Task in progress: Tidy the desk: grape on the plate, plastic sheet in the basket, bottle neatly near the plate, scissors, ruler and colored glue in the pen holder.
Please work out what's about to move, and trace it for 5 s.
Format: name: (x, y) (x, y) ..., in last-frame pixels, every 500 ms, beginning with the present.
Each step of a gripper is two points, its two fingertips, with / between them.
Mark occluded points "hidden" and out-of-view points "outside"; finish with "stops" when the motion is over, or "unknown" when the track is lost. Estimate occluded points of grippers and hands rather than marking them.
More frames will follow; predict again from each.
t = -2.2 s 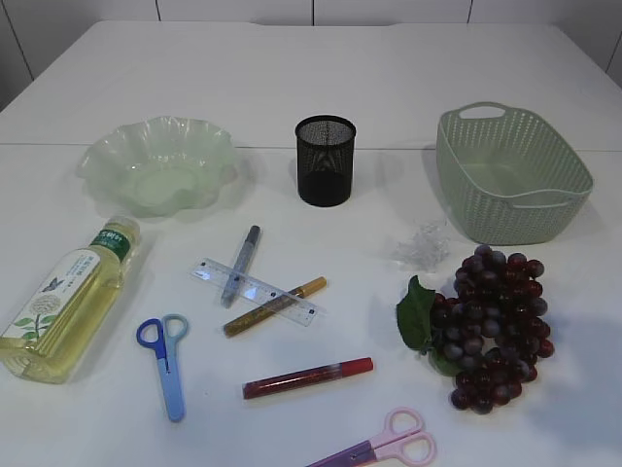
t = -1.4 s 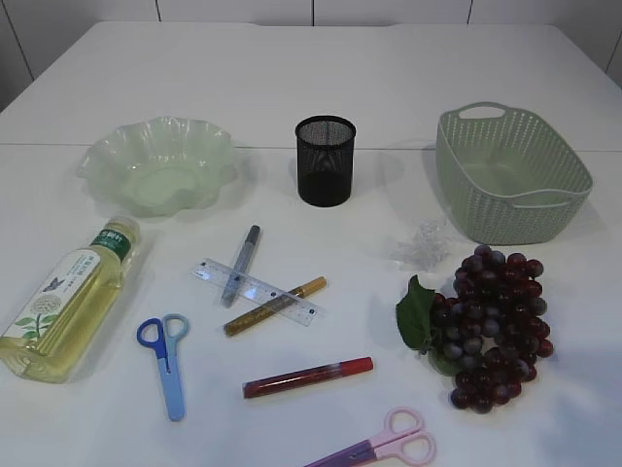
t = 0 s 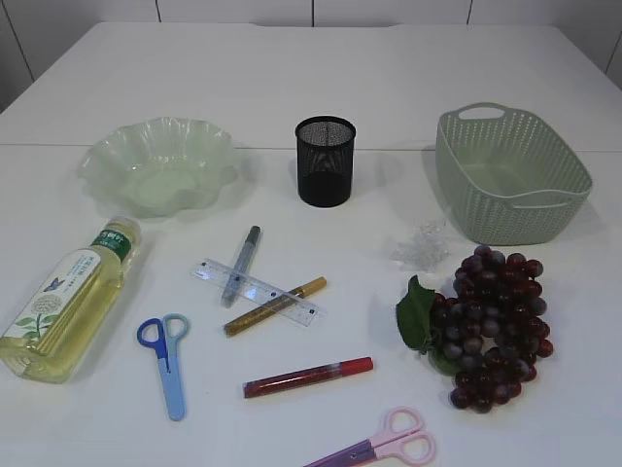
robot's right gripper: outside outside outside outside outside outside outside outside outside (602, 289)/outside (555, 295)/(606, 295)

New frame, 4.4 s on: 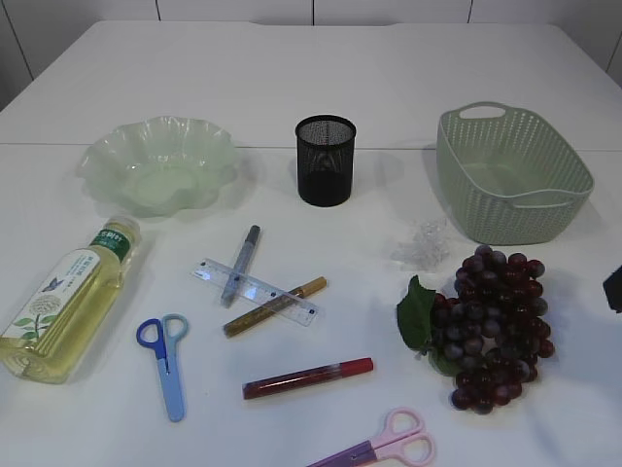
bunch of dark red grapes: (483, 327) (483, 327) (483, 327) (483, 327) (480, 325) (477, 323) (477, 324) (481, 324) (483, 310) (488, 283) (456, 224)
crumpled clear plastic sheet: (422, 246) (422, 246) (422, 246) (422, 246) (422, 246) (423, 245) (426, 242) (440, 234) (442, 233) (440, 233) hidden
robot's right gripper: (616, 301)/outside (564, 296)/(616, 296) (516, 301)/(564, 299) (504, 325)/(549, 320) (488, 335)/(532, 328) (482, 330)/(524, 323) (496, 339)/(513, 337) (502, 357)/(515, 356) (504, 329)/(517, 327) (491, 268)/(503, 266) (460, 205)/(473, 205)

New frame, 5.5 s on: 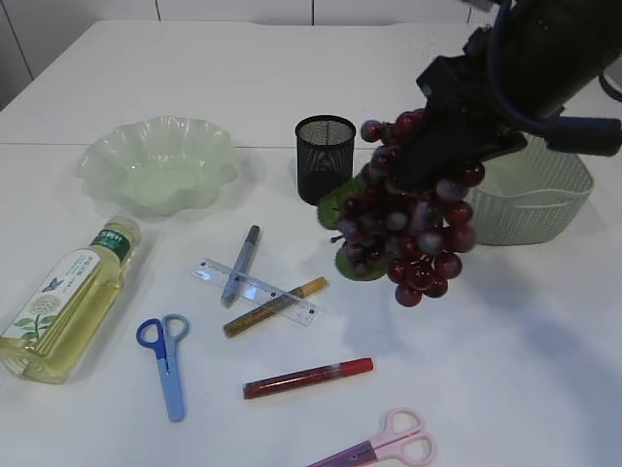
bunch of dark red grapes: (403, 206) (364, 162) (319, 140) (286, 124) (282, 121) (279, 118) (282, 115) (283, 114) (283, 116) (284, 121) (276, 131)
robot's left gripper: outside (54, 197)/(79, 218) (132, 133)/(155, 168) (205, 122)/(229, 163) (227, 91)/(258, 122) (273, 90)/(302, 122) (301, 101)/(322, 122) (308, 106)/(317, 115) (309, 106)/(317, 115) (305, 100)/(314, 109) (296, 81)/(305, 89)
robot's right gripper: (405, 180)/(418, 180) (351, 130)/(363, 134) (291, 91)/(306, 103) (266, 60)/(281, 78) (258, 48)/(273, 68) (257, 45)/(272, 65) (253, 38)/(268, 59) (253, 35)/(268, 57) (241, 15)/(275, 63) outside/(285, 77) (261, 57)/(319, 113)

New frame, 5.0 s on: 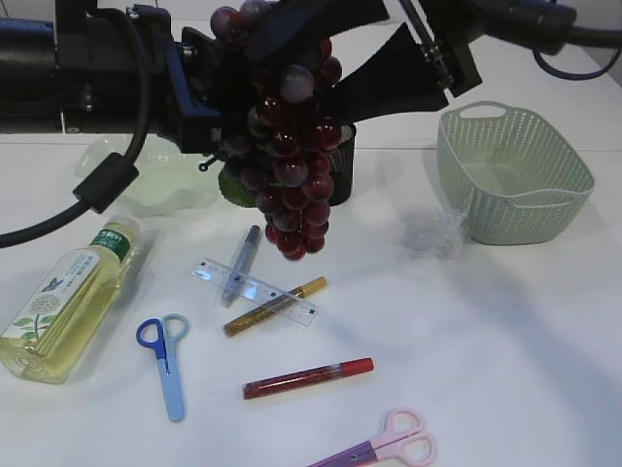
bunch of dark red grapes: (276, 131) (249, 119) (207, 117) (145, 86) (102, 68) (124, 88) (139, 115) (154, 133) (164, 144) stops
robot's left gripper: (296, 81)/(305, 89) (269, 83)/(279, 90) (215, 84)/(228, 89) (118, 42)/(134, 45) (99, 24)/(113, 25) (124, 56)/(136, 57) (136, 106)/(147, 107) (139, 106)/(163, 108) (134, 105)/(161, 106) (149, 62)/(175, 63) (233, 34)/(250, 17)
robot's right gripper: (261, 57)/(319, 113) (273, 74)/(329, 121) (316, 123)/(371, 146) (352, 149)/(405, 157) (372, 160)/(425, 161) (372, 160)/(425, 161) (382, 161)/(421, 161) stops

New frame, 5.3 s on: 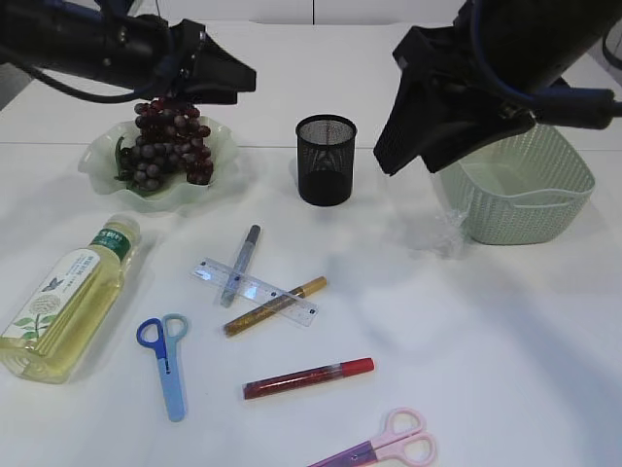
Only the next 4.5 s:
robot's left gripper: (243, 90)/(258, 79) (127, 133)/(154, 130) (73, 132)/(106, 127) (19, 57)/(54, 49) outside outside outside outside stops
robot's right gripper: (385, 162)/(424, 162) (411, 161)/(452, 159) (452, 170)/(495, 167) (507, 188)/(554, 186) (516, 241)/(560, 237) (481, 275)/(522, 269) (469, 230)/(508, 231) (450, 245)/(487, 237) (445, 274)/(480, 266) (446, 244)/(482, 238)

